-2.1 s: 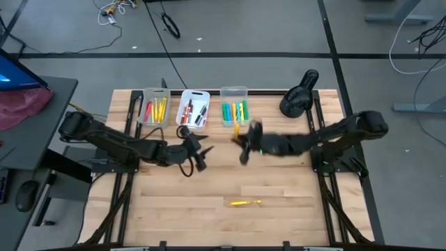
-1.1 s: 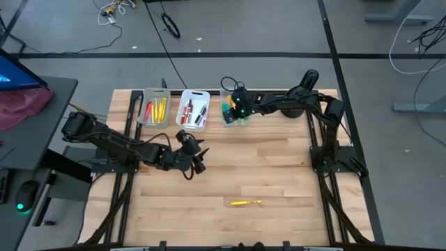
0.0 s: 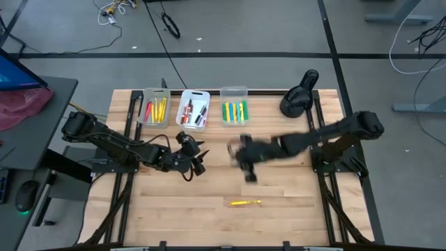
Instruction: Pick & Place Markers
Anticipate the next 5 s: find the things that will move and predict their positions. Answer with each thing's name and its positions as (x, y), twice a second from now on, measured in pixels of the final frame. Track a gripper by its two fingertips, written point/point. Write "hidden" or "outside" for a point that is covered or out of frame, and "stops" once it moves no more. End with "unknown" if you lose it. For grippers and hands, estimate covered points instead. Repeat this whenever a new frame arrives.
long yellow pen: (245, 203) (245, 203) (245, 201) (245, 193) (239, 172) (231, 169) (228, 168) hidden hidden (157, 107) (156, 110)
robot's left gripper: (205, 142)/(209, 150) (204, 141)/(209, 148) (205, 140)/(210, 147) (205, 140)/(210, 147) (209, 141)/(213, 149) (225, 157)/(225, 169) (229, 163)/(228, 174) (225, 156)/(226, 159) (168, 93)/(170, 94) (155, 94)/(157, 94) (157, 104)/(159, 104)
robot's right gripper: (230, 162)/(230, 157) (254, 203)/(252, 198) (252, 206)/(248, 196) (252, 188)/(252, 187) (246, 174)/(246, 173) (236, 172)/(236, 170) (233, 171)/(233, 169) (231, 163)/(232, 157) (233, 157)/(236, 150) (232, 161)/(234, 155) (232, 162)/(234, 155)

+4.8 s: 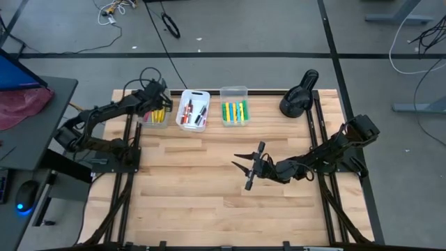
robot's left gripper: (156, 100)/(159, 101) (156, 106)/(160, 107) (155, 106)/(161, 107) (176, 99)/(181, 102) (194, 111)/(197, 116) (198, 118)/(202, 123) (199, 118)/(203, 123) (197, 116)/(200, 122) (174, 118)/(176, 124) (170, 133)/(170, 134) (173, 142)/(173, 142)
robot's right gripper: (232, 162)/(234, 155) (232, 162)/(234, 156) (239, 165)/(241, 159) (260, 174)/(259, 172) (273, 158)/(273, 157) (282, 152)/(282, 152) (279, 143)/(279, 143) (275, 143)/(275, 143) stops

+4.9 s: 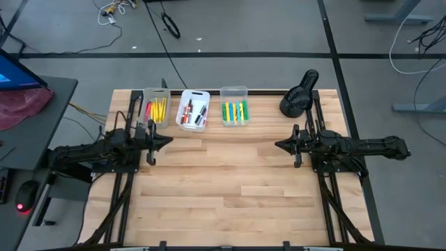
robot's left gripper: (173, 138)/(173, 138) (174, 148)/(174, 149) stops

